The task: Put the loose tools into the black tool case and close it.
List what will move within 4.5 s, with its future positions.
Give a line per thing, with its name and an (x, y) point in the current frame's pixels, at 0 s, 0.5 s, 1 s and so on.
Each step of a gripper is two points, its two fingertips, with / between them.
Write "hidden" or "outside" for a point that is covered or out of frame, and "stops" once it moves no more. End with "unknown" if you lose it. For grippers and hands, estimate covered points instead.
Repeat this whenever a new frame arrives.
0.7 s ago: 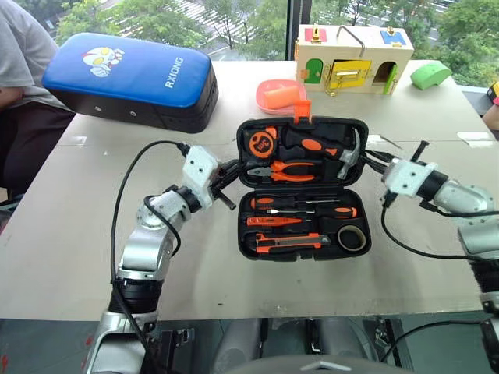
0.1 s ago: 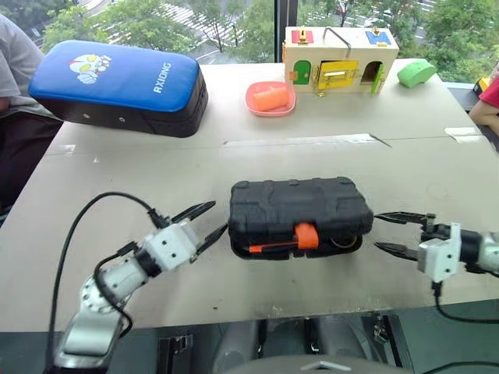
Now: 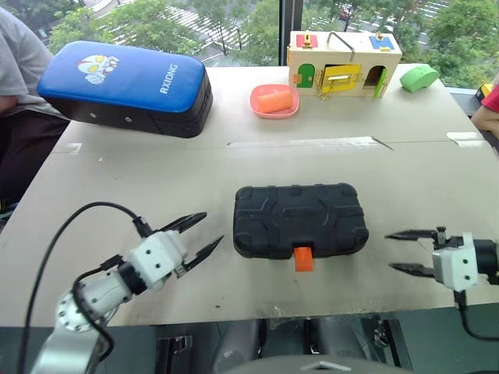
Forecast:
black tool case with orange latch: (300, 222) (307, 222) (314, 223) stops
left gripper: (207, 213)/(224, 235) (229, 205)/(240, 220) (252, 197)/(257, 205) (281, 195)/(281, 198) (306, 209)/(306, 213) (311, 213)/(310, 217) (314, 214)/(312, 217) (315, 214)/(313, 217) (319, 211)/(318, 216) (323, 209)/(322, 214)
right gripper: (384, 237)/(388, 265) (381, 229)/(384, 248) (378, 220)/(379, 232) (374, 218)/(373, 223) (362, 240)/(361, 246) (355, 240)/(353, 246) (357, 242)/(356, 248) (362, 255)/(361, 260) (352, 246)/(350, 251) (354, 242)/(352, 247)

